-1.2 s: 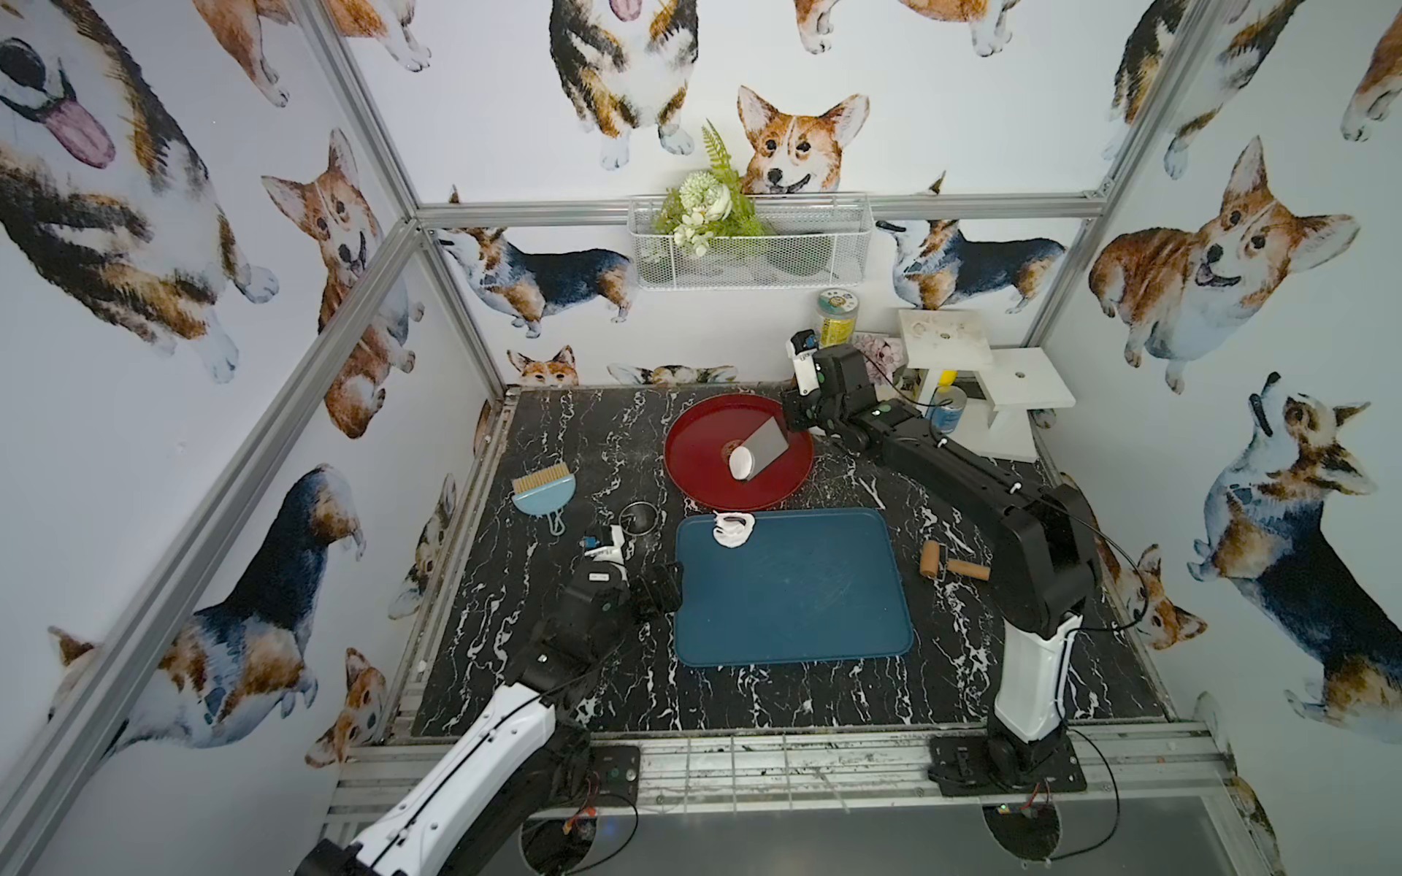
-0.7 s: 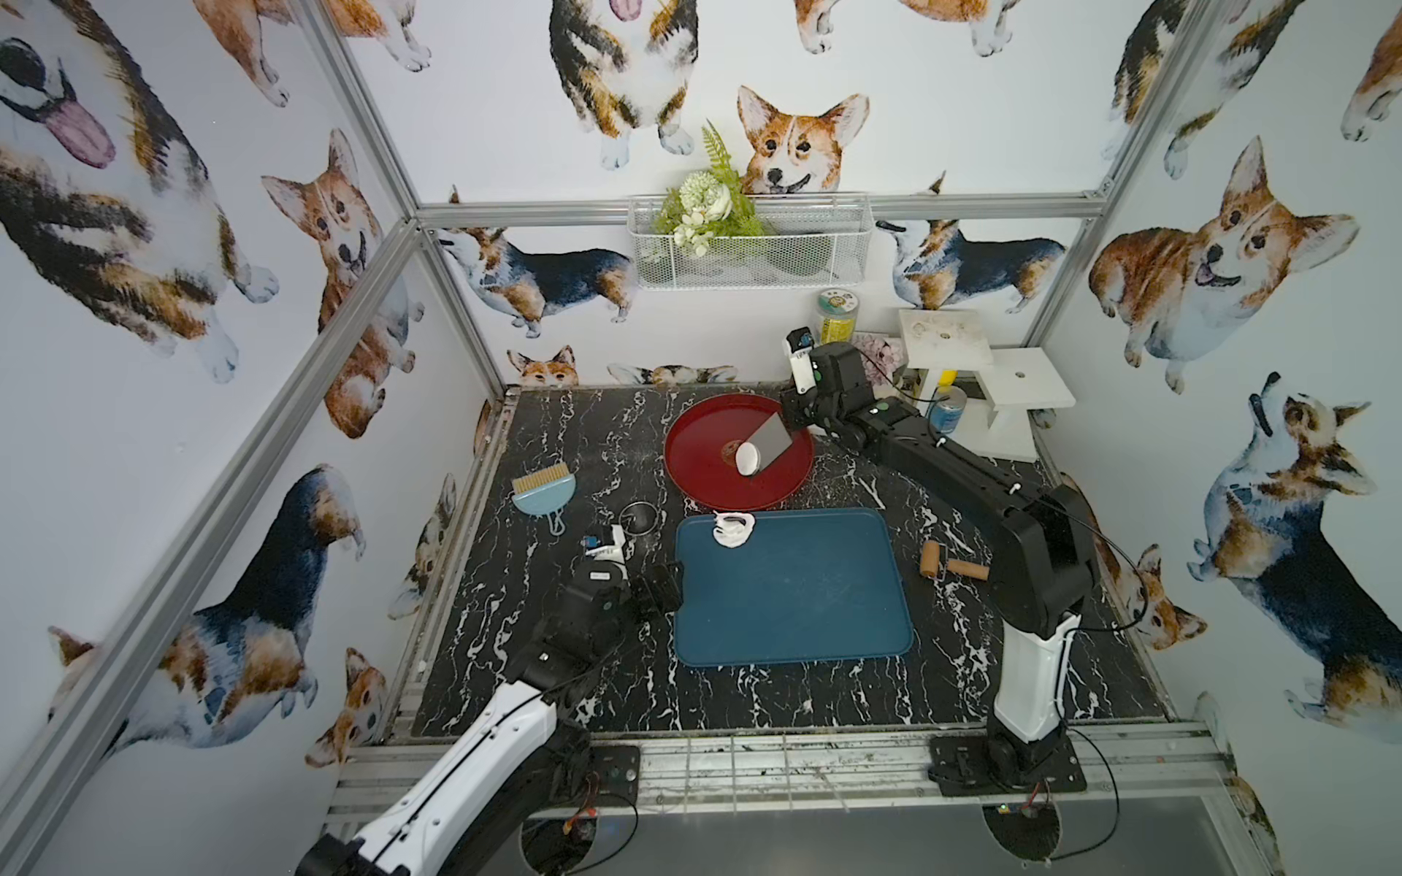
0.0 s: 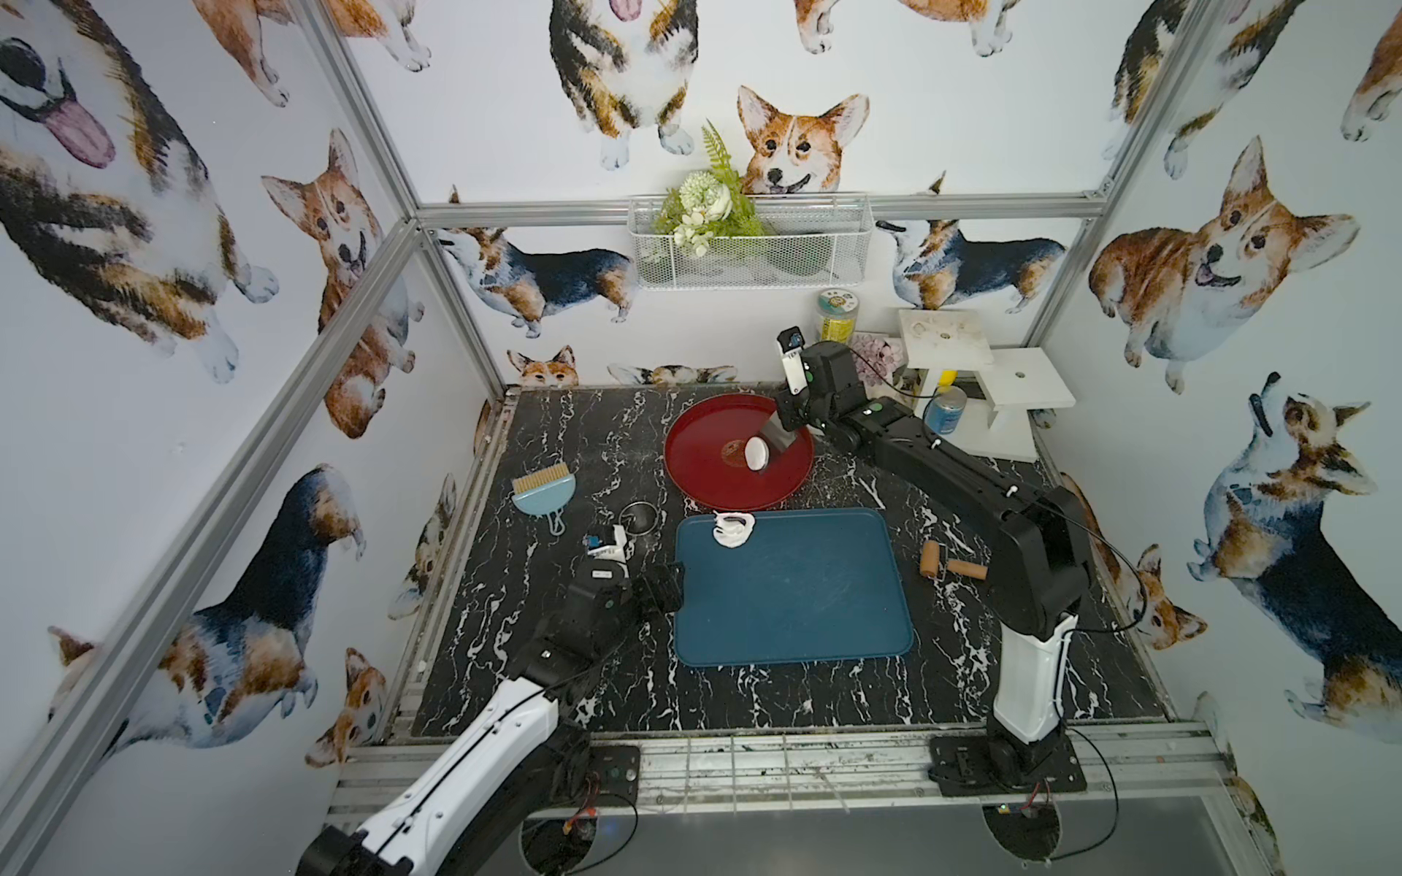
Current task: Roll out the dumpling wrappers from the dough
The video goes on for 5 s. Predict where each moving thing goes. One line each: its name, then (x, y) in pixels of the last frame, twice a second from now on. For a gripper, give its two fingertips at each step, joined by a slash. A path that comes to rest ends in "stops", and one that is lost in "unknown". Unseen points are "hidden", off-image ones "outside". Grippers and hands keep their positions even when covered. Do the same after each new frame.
metal spatula with wooden handle: (782, 427) (782, 431) (754, 440) (795, 461) (836, 482) (880, 474) (900, 476) (903, 484) stops
left gripper: (679, 604)/(679, 567) (679, 604)/(679, 567) (677, 604)/(677, 567) (683, 593)/(683, 556) (690, 581)/(690, 545) (694, 576)/(694, 541) (691, 579)/(691, 544) (688, 580)/(688, 545) (675, 564)/(667, 531) (655, 547)/(638, 519) (627, 547)/(608, 525)
right gripper: (795, 420)/(786, 414) (793, 423)/(784, 418) (760, 431)/(751, 427) (820, 450)/(814, 442) (881, 468)/(877, 456) (936, 470)/(932, 457) (959, 476)/(956, 463) (970, 481)/(965, 457) (977, 489)/(973, 465) (969, 506)/(967, 483) (922, 545)/(920, 514)

